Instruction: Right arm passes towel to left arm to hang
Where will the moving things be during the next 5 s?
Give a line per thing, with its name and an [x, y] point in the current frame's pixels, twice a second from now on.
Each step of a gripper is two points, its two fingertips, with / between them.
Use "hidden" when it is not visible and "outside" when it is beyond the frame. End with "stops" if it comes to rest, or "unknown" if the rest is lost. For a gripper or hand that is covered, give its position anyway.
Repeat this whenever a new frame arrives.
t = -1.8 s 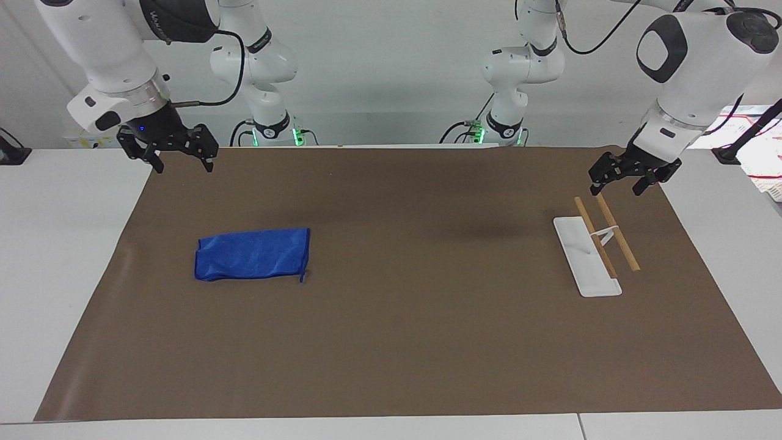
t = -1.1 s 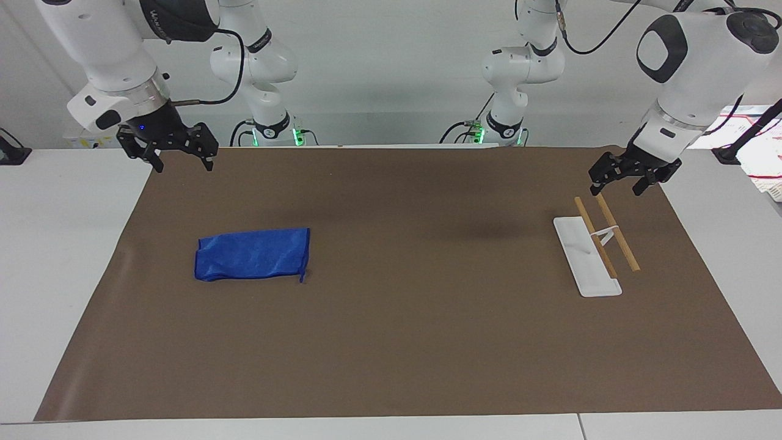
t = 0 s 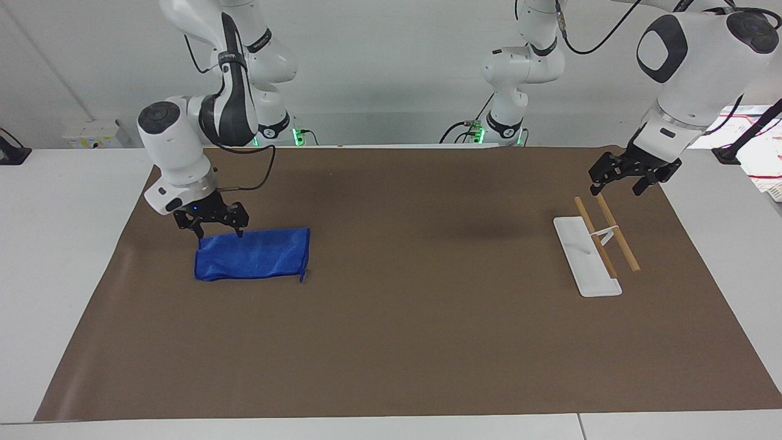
blue towel: [253, 254] [253, 254] [254, 254] [264, 251] [283, 243] [348, 223] [433, 207] [475, 194] [486, 188] stops
robot's left gripper: [596, 192]/[636, 192] [596, 192]/[636, 192] [596, 192]/[636, 192] [596, 192]/[636, 192] [596, 192]/[636, 192] [596, 192]/[636, 192] [596, 192]/[636, 192] [587, 191]/[626, 190] [542, 192]/[567, 187] [534, 200]/[538, 178] [546, 219]/[534, 189]
robot's right gripper: [202, 236]/[239, 235] [217, 252]/[251, 250] [222, 257]/[254, 255] [236, 257]/[244, 257] [266, 244]/[270, 244] [338, 213]/[342, 213] [448, 205]/[450, 206] [473, 188]/[475, 189] [482, 184]/[484, 184] stops

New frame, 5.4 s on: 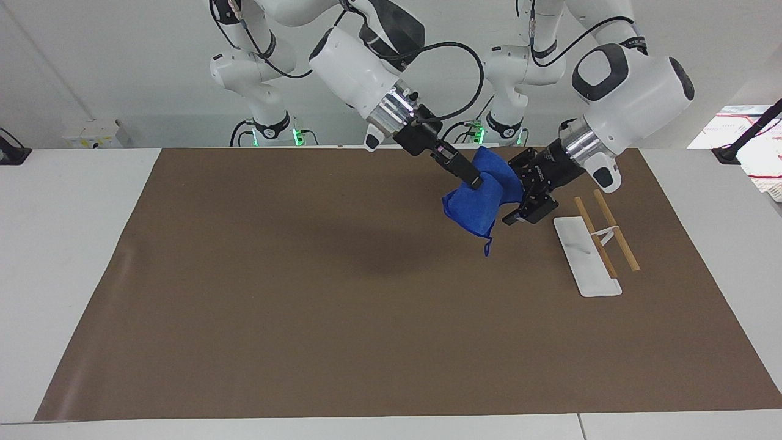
blue towel: [483, 193] [479, 194] [483, 197] [522, 218] [564, 242] [574, 243] [614, 242] [612, 244] [610, 246] [602, 248] [602, 248]
robot's left gripper: [507, 222]/[498, 190] [497, 224]/[492, 207] [502, 216]/[502, 215] [533, 223]/[532, 223] [576, 232]/[576, 231] [614, 235]/[614, 234] [665, 231]/[665, 230] [663, 235]/[663, 234] [666, 240]/[666, 239] [689, 249]/[679, 230] [646, 260]/[646, 235]
robot's right gripper: [481, 189]/[482, 190] [480, 190]/[482, 191] [479, 191]/[481, 192] [472, 193]/[481, 195] [386, 239]/[414, 237] [288, 256]/[324, 254] [250, 225]/[291, 227] [196, 182]/[240, 187] [154, 166]/[197, 172] [157, 165]/[200, 171] [160, 165]/[203, 170]

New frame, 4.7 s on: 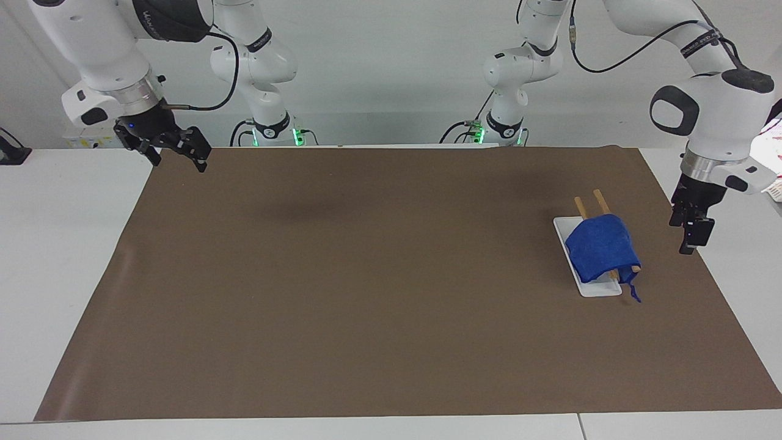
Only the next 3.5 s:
robot's left gripper: [688, 251]/[677, 226] [623, 260]/[635, 239] [600, 231]/[631, 219] [591, 193]/[630, 191] [584, 187]/[623, 186] [579, 183]/[619, 183] [580, 178]/[620, 178] [584, 179]/[624, 178]

